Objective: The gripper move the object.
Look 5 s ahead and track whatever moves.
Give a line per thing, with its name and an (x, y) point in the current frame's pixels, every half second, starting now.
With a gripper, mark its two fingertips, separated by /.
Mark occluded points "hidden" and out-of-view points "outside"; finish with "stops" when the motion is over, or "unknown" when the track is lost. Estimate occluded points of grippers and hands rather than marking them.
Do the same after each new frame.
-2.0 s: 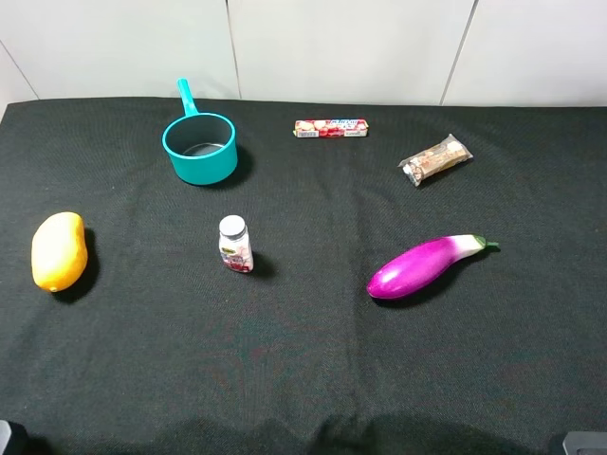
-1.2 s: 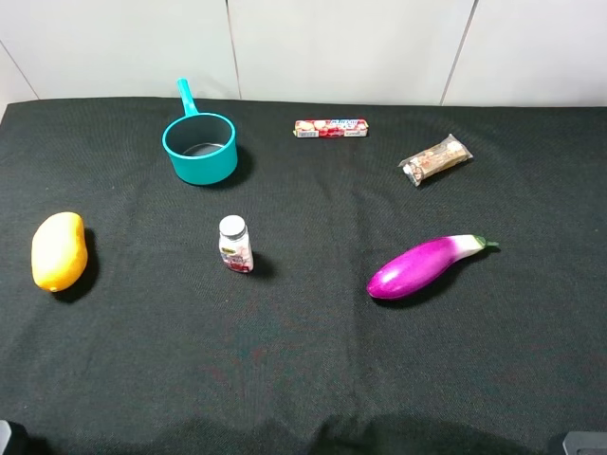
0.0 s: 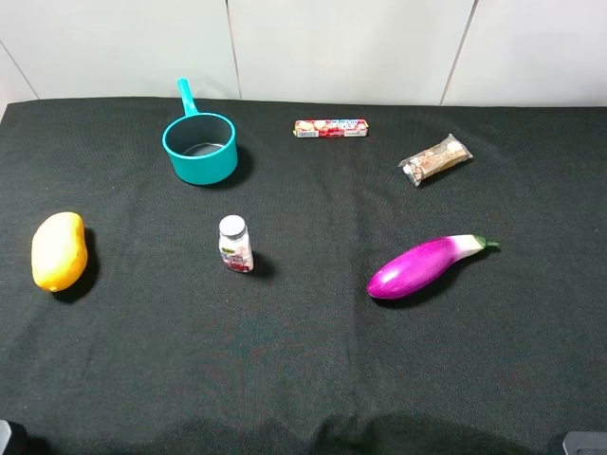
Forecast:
black robot gripper: outside (594, 149)/(604, 148) (494, 150)/(516, 139) (394, 150)/(429, 129) (307, 165)/(352, 133) (262, 222)/(305, 178) (238, 245)/(282, 193) (216, 261)/(263, 205) (218, 271)/(263, 214) (222, 279)/(264, 224) (223, 283)/(264, 230)

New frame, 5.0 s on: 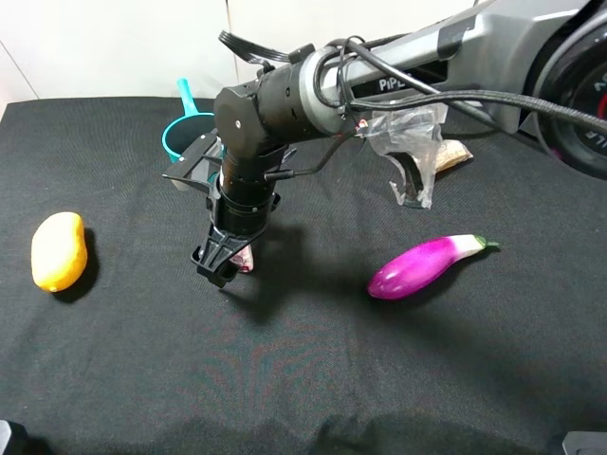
small white bottle with red label: (235, 244) (236, 245) (236, 247) (236, 240) (237, 226) (241, 209) (246, 189) (278, 176) (319, 171) (382, 188) (440, 214)
black robot gripper: (223, 283)/(264, 230) (227, 272)/(250, 243) (229, 269)/(247, 246) (228, 262)/(247, 239) (227, 249)/(247, 226) (228, 231)/(250, 208) (230, 211)/(256, 189) (258, 198)/(287, 176) (295, 191)/(326, 172) (355, 204)/(386, 191) (413, 228)/(444, 218)

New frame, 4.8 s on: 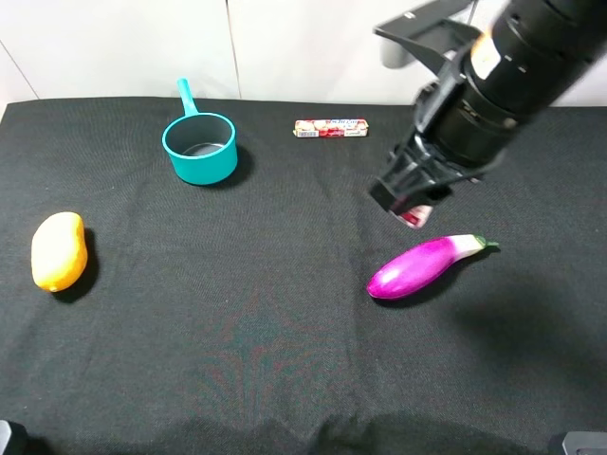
small white bottle with red label: (424, 197) (464, 240) (496, 259) (516, 249) (522, 250) (516, 261) (509, 268) (503, 274) (498, 278) stops
black robot gripper: (396, 212)/(428, 201) (437, 253)/(469, 244) (469, 269)/(501, 263) (488, 256)/(521, 254) (493, 256)/(526, 255) (489, 267)/(521, 265) (484, 273)/(515, 271) (478, 279)/(509, 277) (470, 283)/(508, 282) (458, 283)/(520, 284) (463, 275)/(528, 278)

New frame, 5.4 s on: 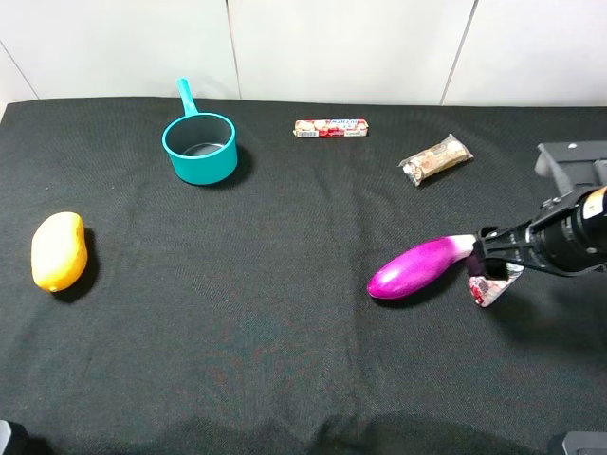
black robot gripper: (469, 268)/(533, 272) (499, 243)/(561, 252) (550, 226)/(594, 238) outside outside outside outside outside outside outside outside

